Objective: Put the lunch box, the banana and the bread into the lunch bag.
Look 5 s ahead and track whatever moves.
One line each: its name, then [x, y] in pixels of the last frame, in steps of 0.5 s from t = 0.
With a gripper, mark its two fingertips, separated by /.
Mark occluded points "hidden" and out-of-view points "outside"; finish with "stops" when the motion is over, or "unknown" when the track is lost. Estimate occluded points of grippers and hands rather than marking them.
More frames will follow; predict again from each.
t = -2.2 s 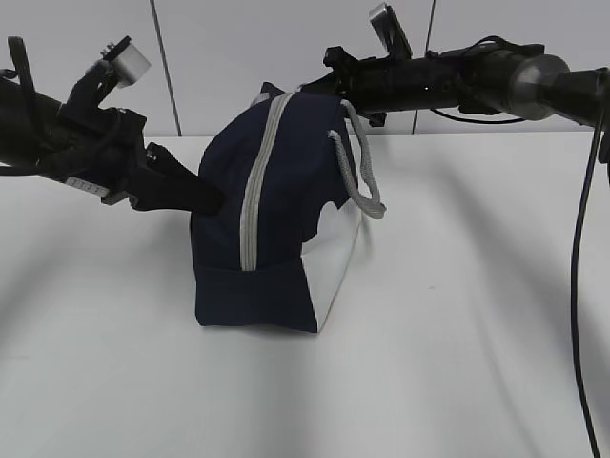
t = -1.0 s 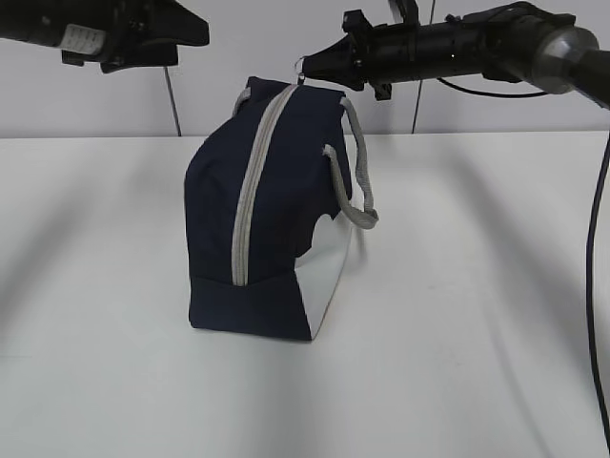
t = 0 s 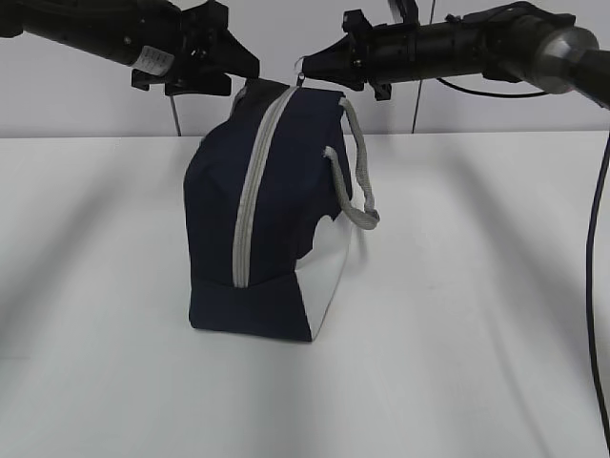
navy and white lunch bag: [269, 208] [268, 209] [269, 207] [265, 203] [265, 199] [269, 194] [267, 193] [264, 193] stops
robot's left gripper: [238, 85]/[259, 70] [252, 99]/[267, 89] [255, 91]/[265, 84] [262, 86]/[264, 86] [264, 83]/[266, 82] [267, 72]/[268, 72] [267, 68]/[268, 68] [264, 69]/[269, 66] [242, 70]/[276, 51] [235, 69]/[265, 52] [221, 82]/[253, 71]
robot's right gripper: [307, 67]/[307, 67] [307, 68]/[307, 68] [307, 68]/[307, 68] [310, 65]/[310, 65] [317, 76]/[317, 76] [317, 78]/[317, 78] [316, 109]/[316, 109] [317, 107]/[320, 112] [313, 93]/[331, 118] [315, 38]/[334, 63] [323, 25]/[341, 52]

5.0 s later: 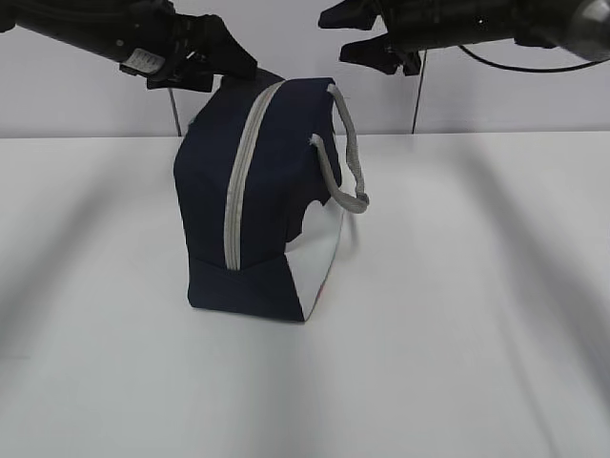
robot's left gripper: [221, 82]/[253, 71] [181, 99]/[216, 88] [135, 119]/[173, 109] [49, 132]/[93, 126] outside outside outside stops
robot's right gripper: [323, 25]/[341, 52] [362, 31]/[387, 58] [412, 24]/[444, 48] [433, 35]/[466, 60] [466, 31]/[503, 57] [511, 32]/[549, 58] [590, 73]/outside outside outside outside outside

